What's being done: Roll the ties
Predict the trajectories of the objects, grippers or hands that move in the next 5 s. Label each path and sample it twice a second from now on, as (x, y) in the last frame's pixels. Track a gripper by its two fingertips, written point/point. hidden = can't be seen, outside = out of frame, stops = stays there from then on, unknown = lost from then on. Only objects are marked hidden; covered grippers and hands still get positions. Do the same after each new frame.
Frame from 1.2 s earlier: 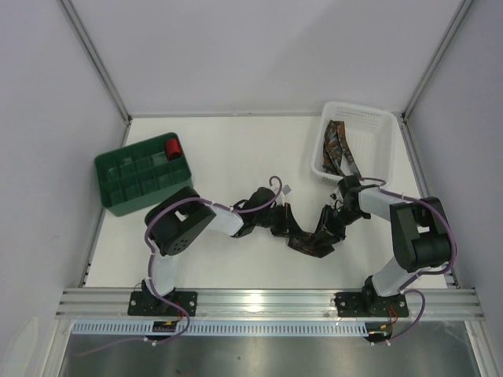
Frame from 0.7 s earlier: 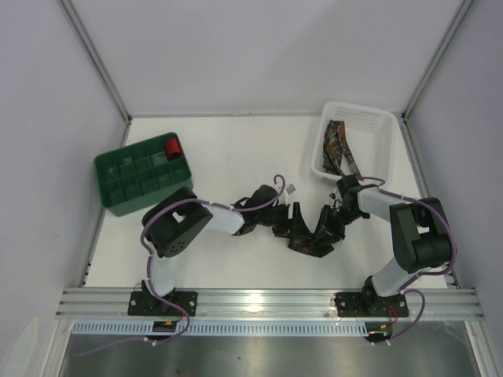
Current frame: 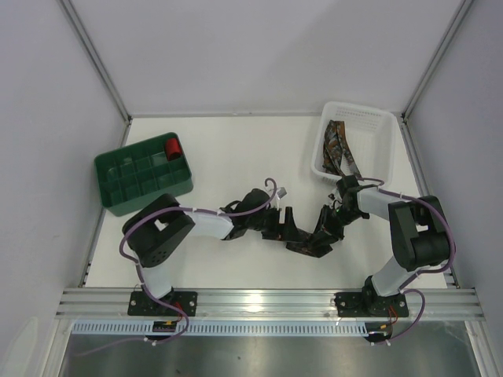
dark rolled tie: (309, 245) (309, 245) (307, 244) (287, 234) (229, 180) (195, 156) (187, 159) (183, 162) (180, 166) stops
robot's left gripper: (286, 239)/(302, 240) (296, 238)/(309, 239) (303, 240)/(304, 240) (276, 229)/(279, 228) (223, 170)/(226, 168) (191, 153)/(194, 150) (177, 156)/(180, 153) (173, 160)/(176, 157) (172, 165)/(175, 163) (172, 170)/(176, 168) (181, 172)/(185, 169)
robot's right gripper: (310, 243)/(313, 245) (310, 243)/(313, 245) (310, 243)/(313, 246) (311, 215)/(325, 220) (307, 205)/(321, 210) (304, 208)/(318, 213) stops

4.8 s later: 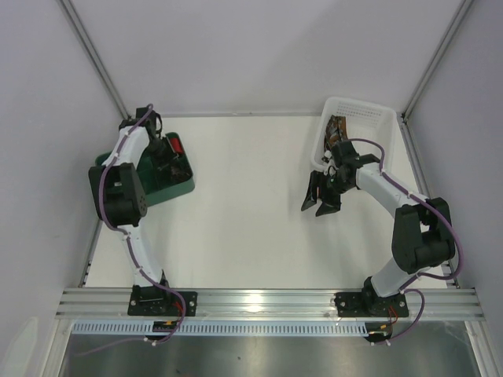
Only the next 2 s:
dark rolled tie: (177, 170) (184, 168) stops
robot's left gripper: (178, 173)/(182, 171) (184, 169)/(188, 167) (187, 174)/(191, 172) (181, 173)/(195, 167) (174, 171)/(192, 162)

